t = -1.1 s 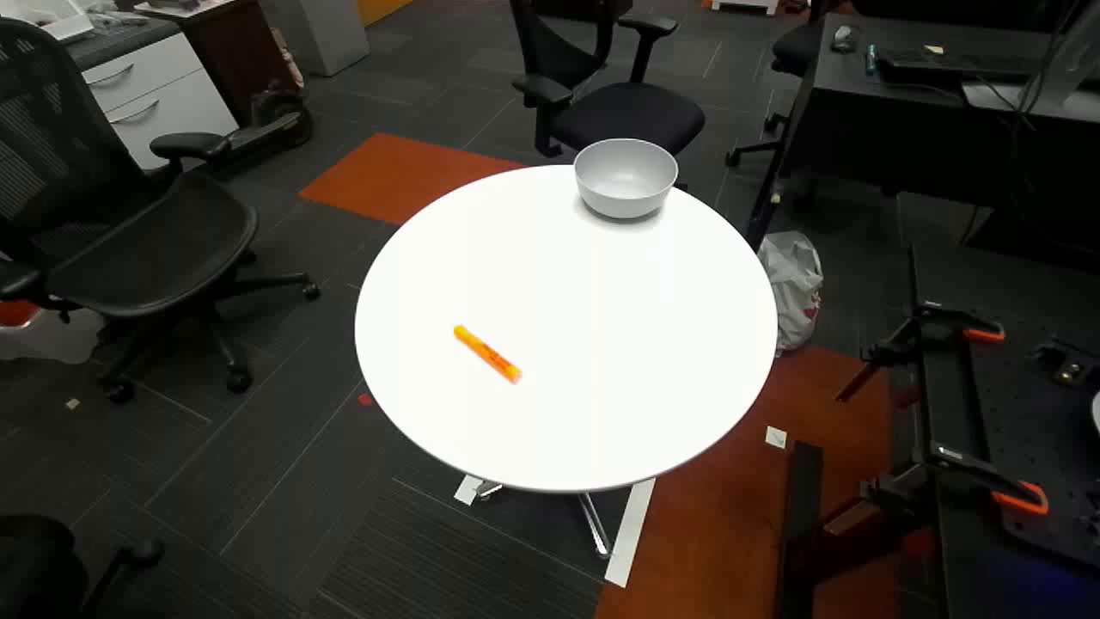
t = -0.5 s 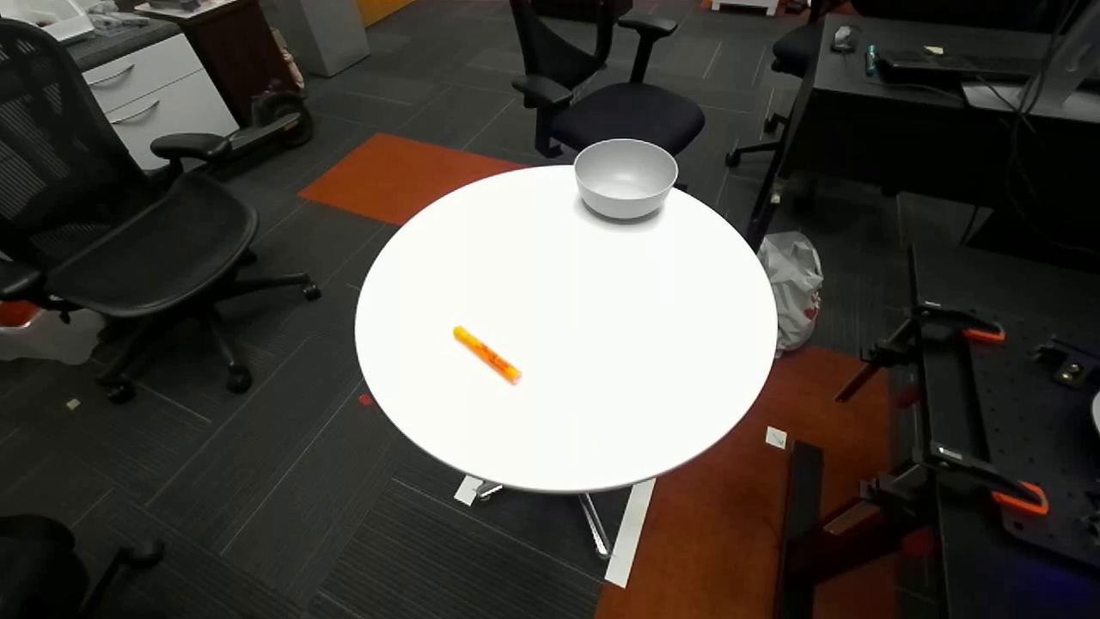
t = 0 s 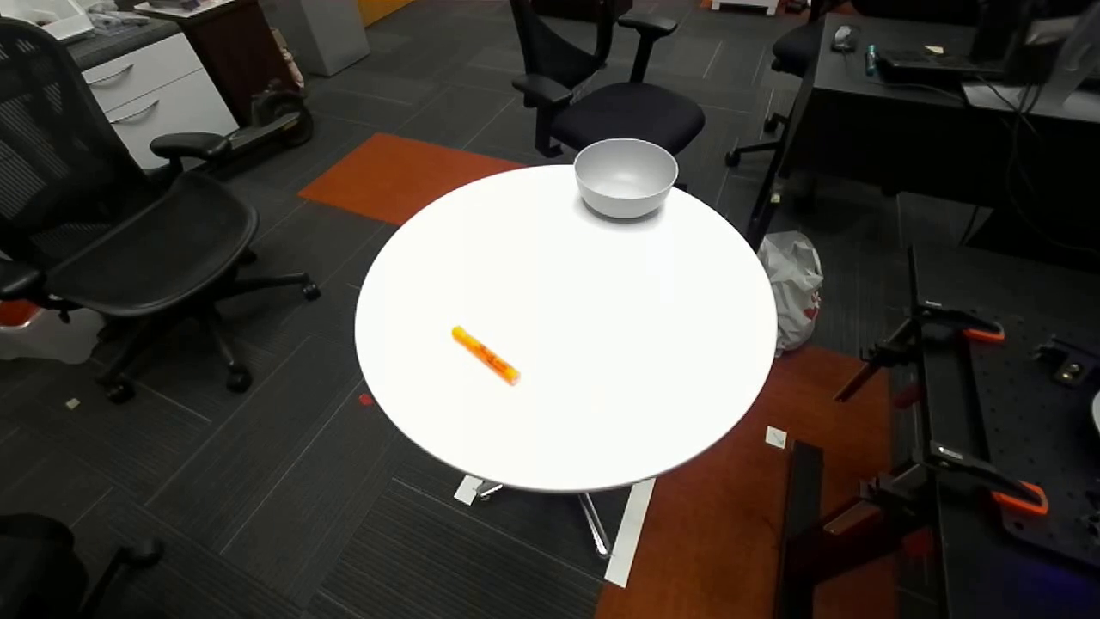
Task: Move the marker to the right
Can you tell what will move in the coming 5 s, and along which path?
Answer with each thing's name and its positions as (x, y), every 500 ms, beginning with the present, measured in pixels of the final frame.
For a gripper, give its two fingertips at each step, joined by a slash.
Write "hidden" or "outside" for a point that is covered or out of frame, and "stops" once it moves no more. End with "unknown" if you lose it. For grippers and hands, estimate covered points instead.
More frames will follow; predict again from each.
gripper: (981, 59)/(1020, 80) (791, 176)/(785, 220) (660, 235)/(636, 282) (580, 278)/(544, 326) (564, 296)/(526, 344) (541, 304)/(490, 343) (516, 318)/(457, 352) (512, 321)/(453, 354) (517, 326)/(460, 360) (522, 328)/(467, 362) (516, 341)/(478, 366)

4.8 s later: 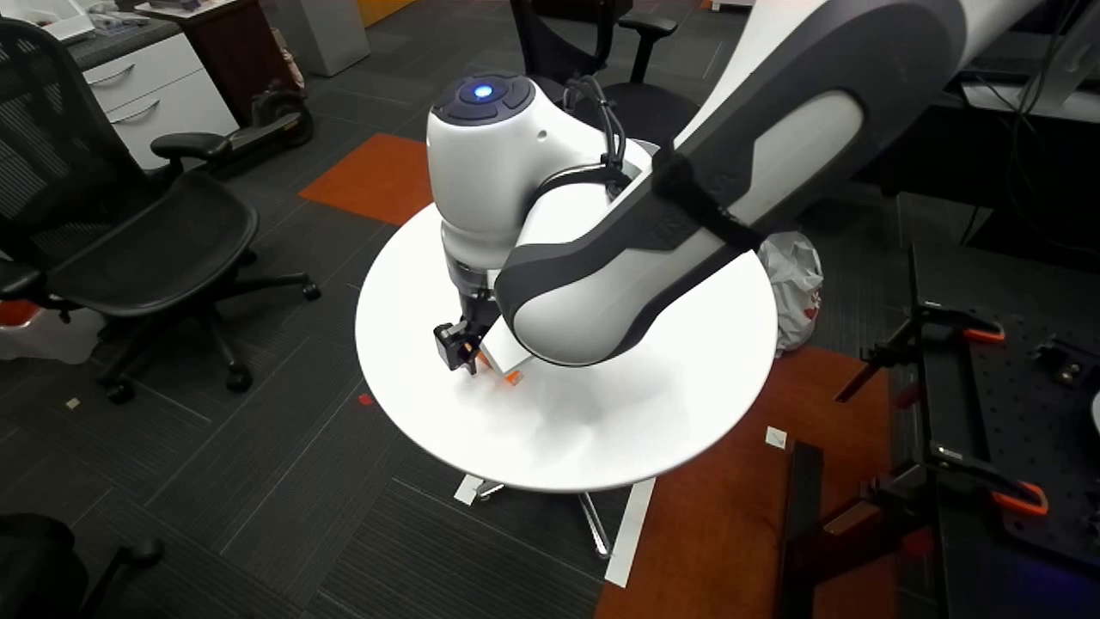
orange marker: (486, 354) (488, 351) (478, 349) hidden hidden hidden (653, 306) (664, 308) (670, 325) stops
gripper: (521, 333)/(471, 366) (506, 347)/(487, 360) (496, 348)/(485, 355) (480, 338)/(467, 342) (521, 308)/(508, 309) (592, 302)/(579, 302) (651, 308)/(636, 309) (672, 314)/(658, 314) (684, 323)/(666, 324) (705, 321)/(648, 323) (721, 310)/(647, 312)

